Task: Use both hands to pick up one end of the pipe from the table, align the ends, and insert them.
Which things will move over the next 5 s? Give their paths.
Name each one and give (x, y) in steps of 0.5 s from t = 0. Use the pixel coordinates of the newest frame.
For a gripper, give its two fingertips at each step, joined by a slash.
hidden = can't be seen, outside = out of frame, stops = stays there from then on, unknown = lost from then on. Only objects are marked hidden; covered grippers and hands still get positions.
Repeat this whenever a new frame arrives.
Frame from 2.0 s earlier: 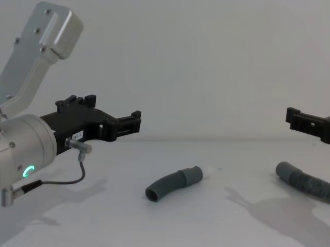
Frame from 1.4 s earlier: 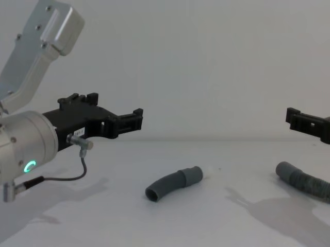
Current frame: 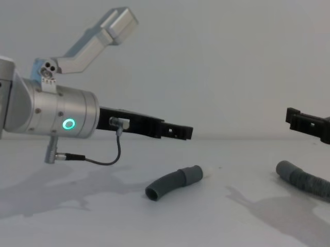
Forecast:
left gripper: (191, 133)/(158, 127) (196, 149)/(166, 140) (200, 160)/(172, 149) (200, 170)/(174, 158) (202, 175)/(176, 163) (204, 179)/(178, 167) (203, 181)/(181, 170) (199, 181)/(184, 172) (196, 180)/(187, 173) stops
right gripper: (288, 115)/(329, 105) (288, 115)/(329, 105) (288, 115)/(329, 105) (288, 115)/(329, 105) (288, 115)/(329, 105) (288, 115)/(329, 105) (288, 115)/(329, 105) (288, 115)/(329, 105) (288, 118)/(329, 107) (286, 135)/(329, 122) (293, 158)/(329, 142)

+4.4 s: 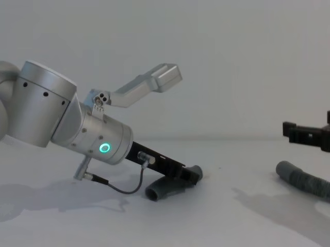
short gray hose with white connector: (178, 181) (178, 181) (178, 181) (178, 181) (178, 181) (178, 181) (178, 181) (178, 181) (178, 181) (177, 171) (180, 157)
long gray corrugated hose: (306, 182) (306, 182) (306, 182) (306, 182) (306, 182) (306, 182) (306, 182) (306, 182) (307, 181) (303, 160) (300, 151)
left gripper: (196, 180)/(187, 173) (196, 180)/(187, 173) (196, 180)/(187, 173) (196, 180)/(187, 173) (196, 180)/(187, 173) (196, 180)/(187, 173) (196, 180)/(187, 173) (196, 180)/(187, 173) (196, 180)/(187, 173) (196, 170)/(187, 164) (200, 157)/(191, 148)
right gripper: (285, 129)/(329, 117) (291, 156)/(329, 140) (298, 164)/(329, 150) (298, 172)/(329, 157) (295, 183)/(327, 167) (292, 189)/(325, 173) (293, 189)/(320, 176) (301, 187)/(316, 179) (303, 186)/(316, 178) (298, 165)/(310, 157) (301, 158)/(312, 148)

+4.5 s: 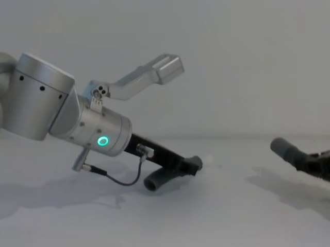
short gray hose with white connector: (177, 171) (180, 157) (184, 142) (191, 132) (203, 131) (215, 133) (226, 135) (232, 138) (239, 142) (245, 145) (250, 145)
long gray corrugated hose: (303, 160) (300, 151) (298, 142) (299, 139) (305, 144) (310, 146) (310, 147) (313, 148) (316, 149) (318, 148) (322, 144)
left gripper: (196, 170)/(187, 164) (200, 157)/(191, 148) (203, 144)/(195, 132) (210, 136)/(203, 122) (222, 136)/(216, 121) (234, 137)/(229, 123) (245, 140)/(241, 125) (251, 143)/(248, 128) (257, 147)/(255, 132) (263, 150)/(262, 134) (271, 148)/(268, 132)
right gripper: (298, 165)/(310, 157) (301, 158)/(312, 148) (304, 151)/(313, 139) (316, 151)/(320, 137) (329, 158)/(329, 143) outside outside outside outside outside outside

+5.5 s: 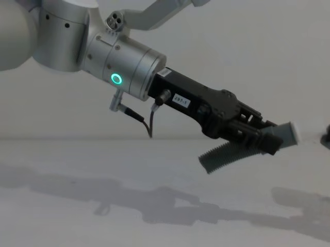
short gray hose with white connector: (255, 145) (239, 153) (213, 152) (211, 148) (215, 147) (218, 146) (221, 146) (224, 145) stops
long gray corrugated hose: (326, 140) (321, 139) (321, 145) (317, 152) (312, 153) (310, 154) (308, 155) (307, 155) (305, 155) stops
left gripper: (278, 147)/(274, 130) (254, 159)/(253, 142) (228, 159)/(227, 143) (226, 156)/(226, 140) (229, 154)/(229, 139) (232, 154)/(232, 138) (235, 153)/(235, 138) (238, 152)/(238, 137) stops
right gripper: outside outside outside outside outside outside (324, 167)/(325, 151) (322, 167)/(322, 151) (321, 166)/(320, 150) (320, 165)/(318, 150) (319, 164)/(316, 149)

